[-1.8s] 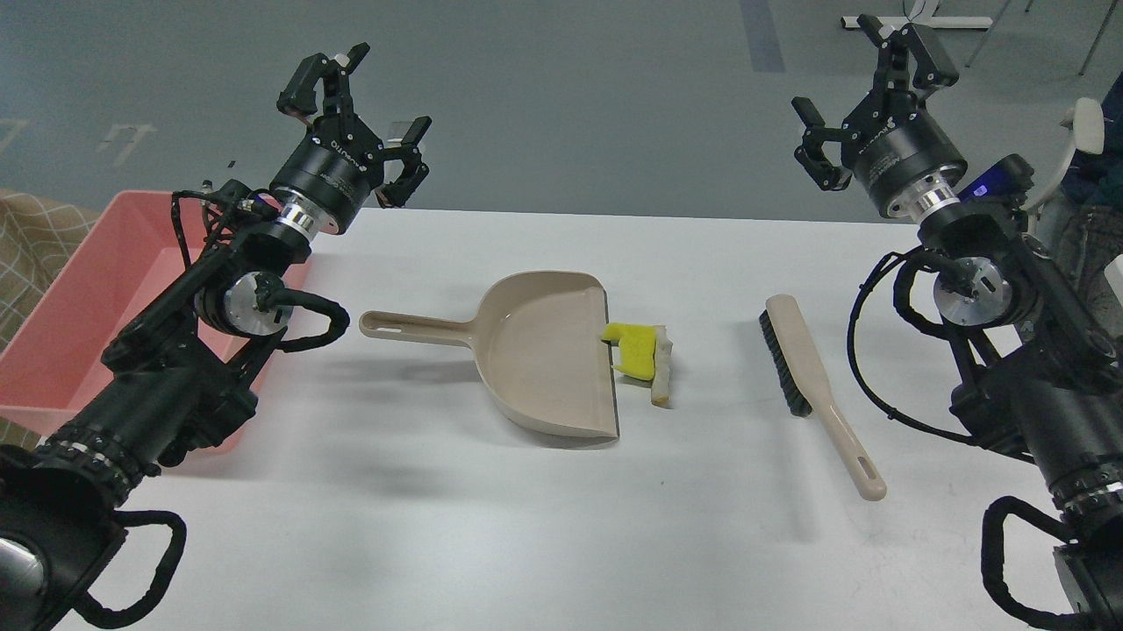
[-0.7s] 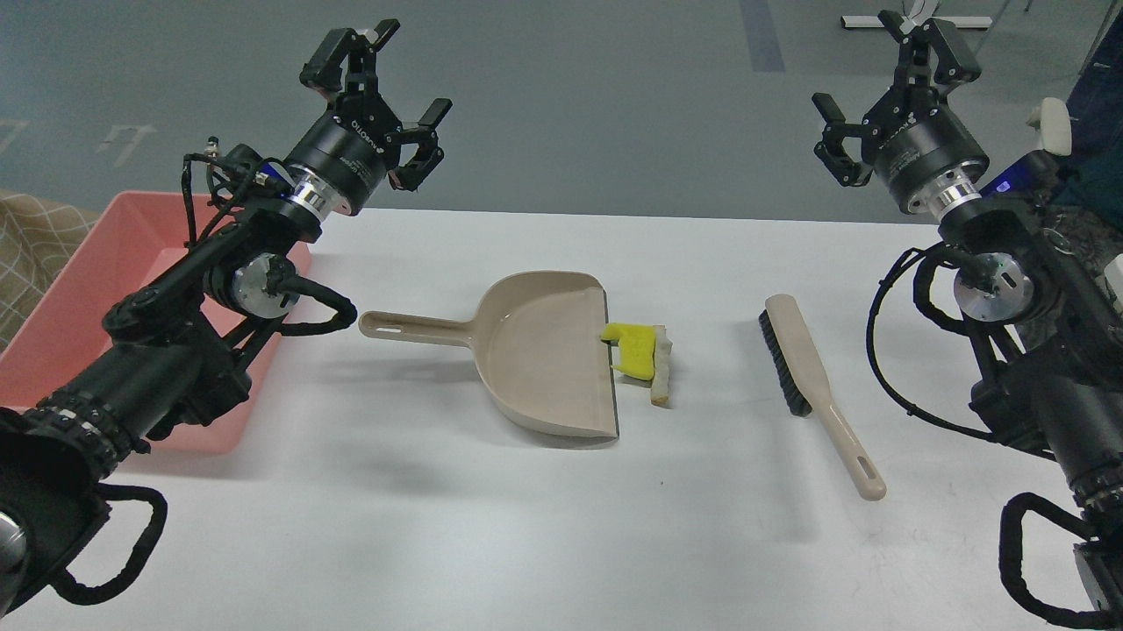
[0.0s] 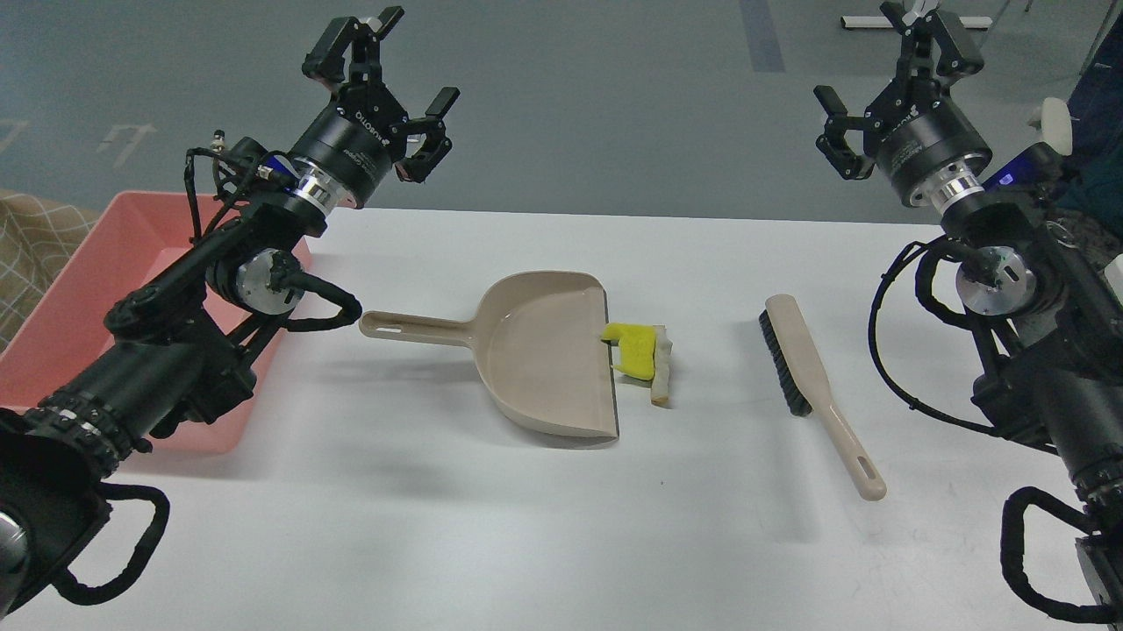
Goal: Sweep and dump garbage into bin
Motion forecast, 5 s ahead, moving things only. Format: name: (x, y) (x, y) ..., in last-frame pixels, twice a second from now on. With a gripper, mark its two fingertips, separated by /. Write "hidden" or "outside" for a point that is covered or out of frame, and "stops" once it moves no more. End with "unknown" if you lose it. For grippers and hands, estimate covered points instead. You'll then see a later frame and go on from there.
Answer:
robot's left gripper: (397, 12)/(451, 87) outside/(453, 73) outside/(434, 71) (361, 39)/(391, 118) (389, 125)/(394, 180) (418, 258)/(400, 284) (412, 292)/(391, 318) (418, 331)/(399, 362) (408, 329)/(388, 362) (410, 317)/(390, 351) (411, 314)/(391, 348)
robot's right gripper: (892, 3)/(826, 81) (897, 7)/(830, 84) (883, 7)/(817, 85) (874, 8)/(809, 85) (874, 12)/(809, 89) (872, 16)/(808, 92) (872, 24)/(808, 99) (871, 32)/(809, 106) stops

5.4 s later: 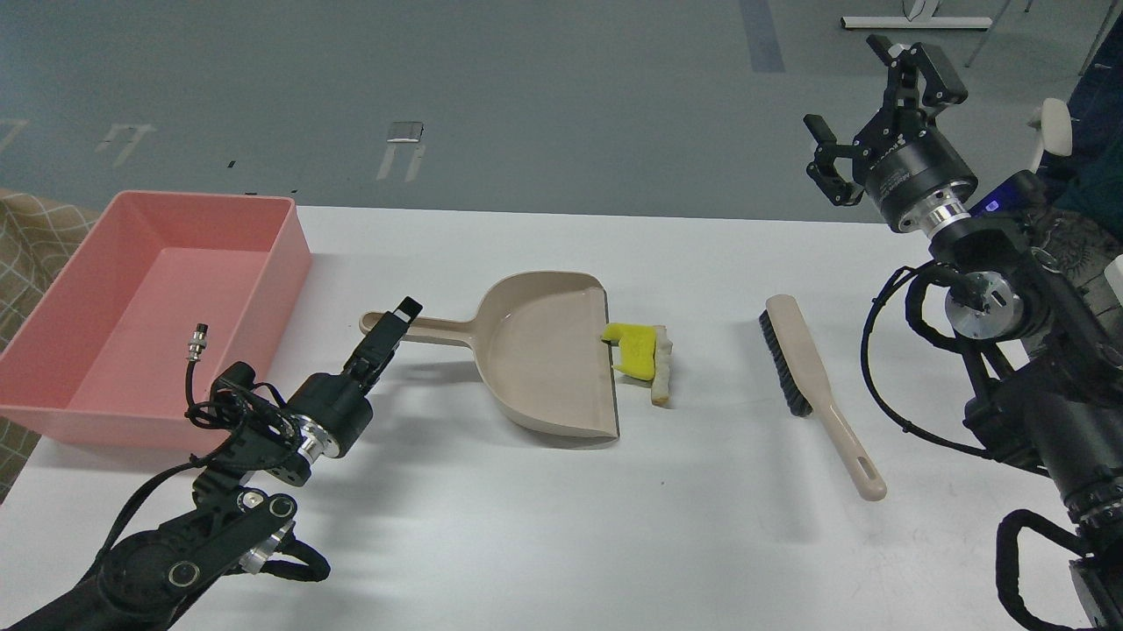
robot's left gripper: (414, 306)/(395, 339) (423, 305)/(403, 334) (421, 305)/(407, 326) (417, 312)/(417, 312) (418, 301)/(418, 301) (418, 294)/(418, 294) stops
robot's right gripper: (877, 37)/(814, 111) (880, 38)/(817, 112) (879, 40)/(816, 114) (878, 40)/(816, 113) (906, 44)/(856, 122) (869, 201)/(897, 252) (878, 352)/(934, 371) (839, 403)/(888, 415) (830, 426)/(873, 435) (820, 435)/(854, 443) (821, 443)/(853, 450)

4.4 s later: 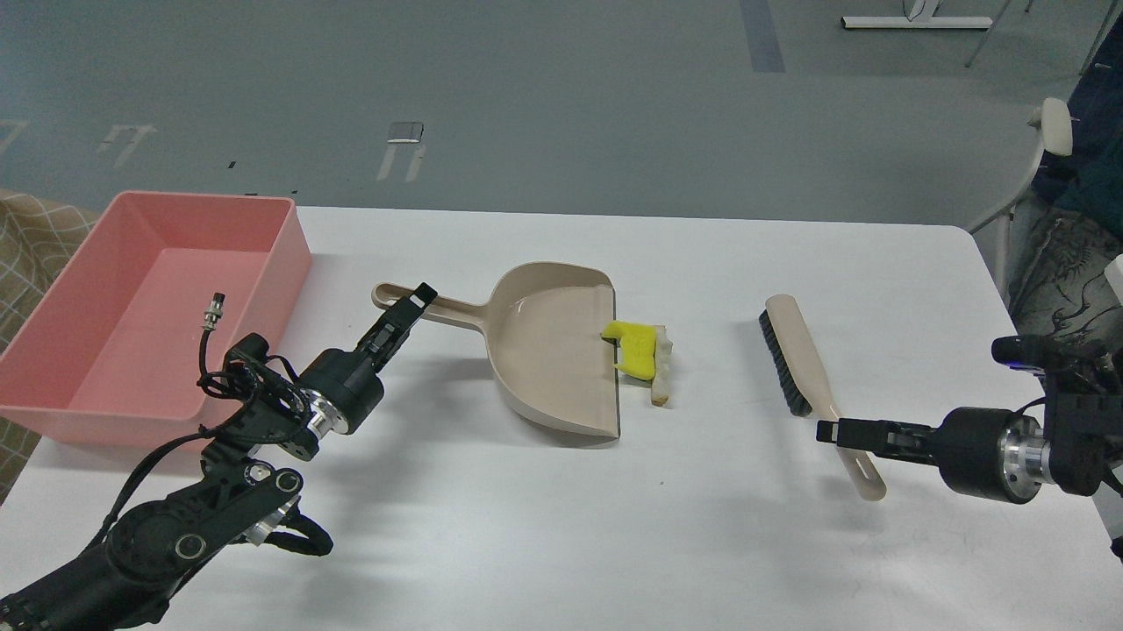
beige hand brush: (812, 382) (813, 383) (814, 383) (795, 369) (738, 369) (664, 369) (626, 353) (723, 346) (690, 386) (633, 382) (592, 358)
yellow sponge piece: (633, 349) (633, 349) (633, 349) (633, 349) (630, 349) (600, 358) (542, 378) (542, 377) (542, 377) (534, 368) (516, 349)
triangular bread piece: (656, 365) (656, 365) (656, 365) (656, 365) (654, 365) (640, 368) (612, 368) (612, 368) (612, 368) (590, 367) (565, 364)
robot's right gripper: (820, 435)/(855, 442) (820, 442)/(853, 449) (836, 448)/(844, 450) (836, 423)/(836, 423) (766, 435)/(766, 435) (677, 439)/(677, 439) (625, 402)/(625, 402) (748, 407)/(748, 407) (706, 449)/(706, 449) (632, 459)/(632, 459) (604, 421)/(604, 421)

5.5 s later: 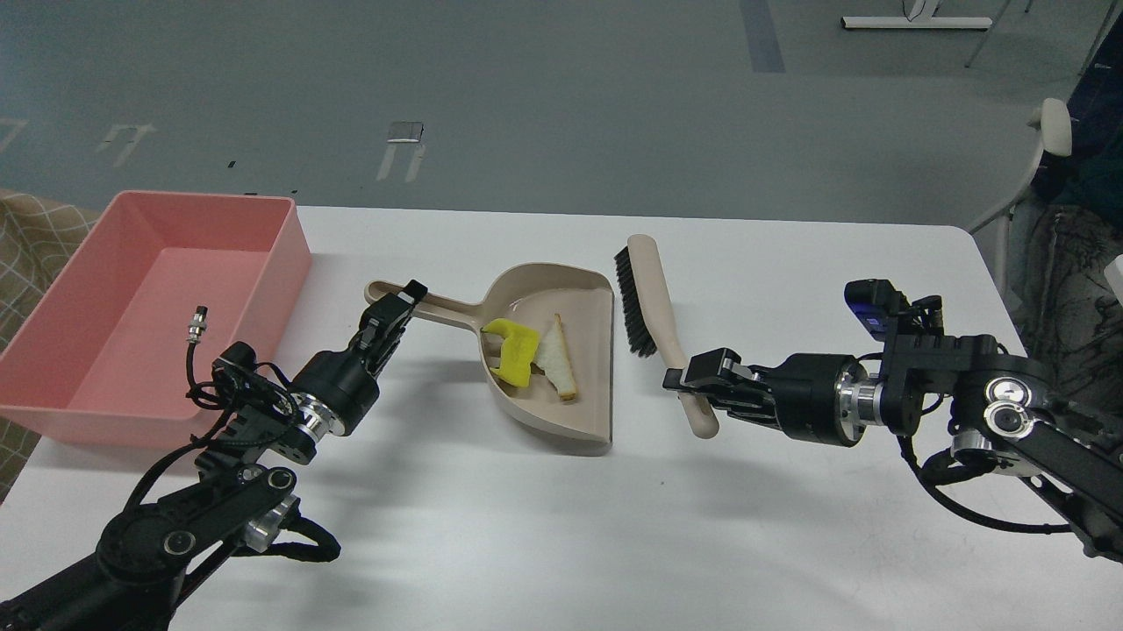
beige dustpan: (530, 345) (410, 230) (196, 144) (29, 203) (15, 192) (109, 105) (342, 125) (502, 267) (493, 314) (491, 326) (491, 332)
beige hand brush: (658, 324) (757, 330) (755, 340) (738, 341) (728, 345) (733, 346) (750, 347) (772, 350) (777, 363) (778, 374) (780, 380)
yellow sponge piece: (512, 351) (396, 245) (185, 166) (52, 248) (126, 338) stops
triangular bread piece: (555, 359) (449, 246) (250, 163) (116, 245) (168, 307) stops
robot's left gripper: (416, 292)/(416, 292) (280, 204)/(280, 204) outside outside outside outside (173, 42)/(173, 42) (389, 191)/(389, 191) (386, 252)/(386, 252) (386, 255)/(380, 267) (395, 253)/(378, 294)
robot's right gripper: (673, 387)/(673, 387) (772, 394)/(772, 394) (765, 402)/(765, 402) (750, 403)/(750, 403) (742, 408)/(742, 408) (744, 407)/(744, 407) (761, 410)/(761, 410) (789, 410)/(789, 410) (794, 427)/(794, 427) (789, 435)/(794, 438) (784, 432)/(808, 449)

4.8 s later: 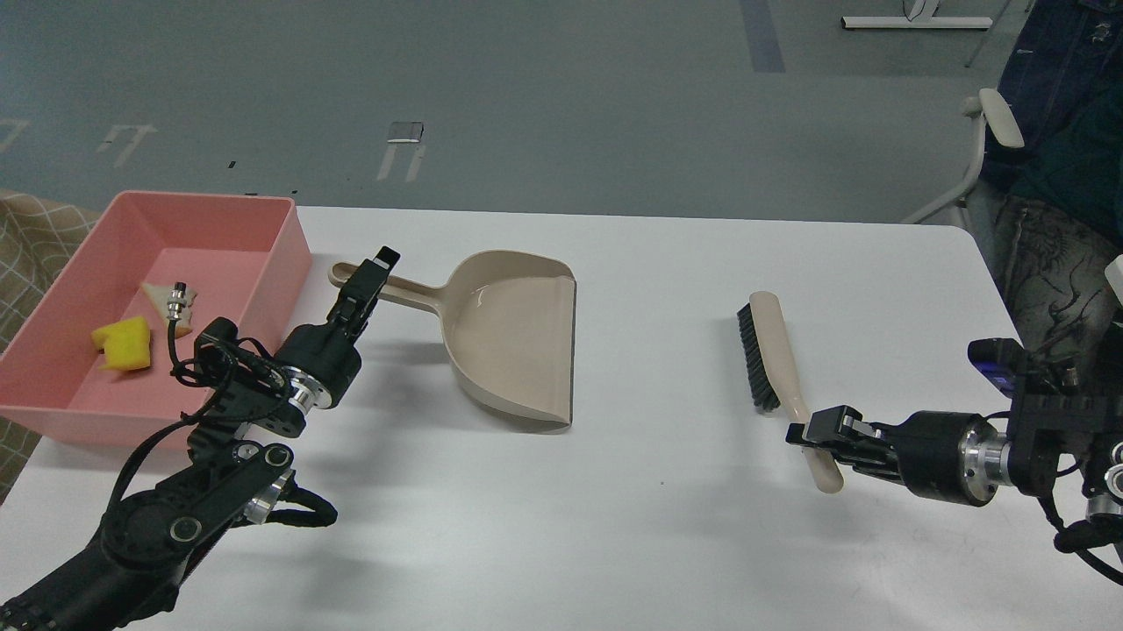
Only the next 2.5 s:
robot's left gripper: (390, 251)/(374, 291) (408, 270)/(390, 309) (406, 298)/(386, 336) (402, 343)/(383, 381) (283, 226)/(312, 286) outside/(206, 27)
robot's right gripper: (787, 435)/(802, 446) (782, 425)/(818, 452) (794, 407)/(841, 443) (845, 390)/(894, 428) (950, 210)/(979, 268) outside

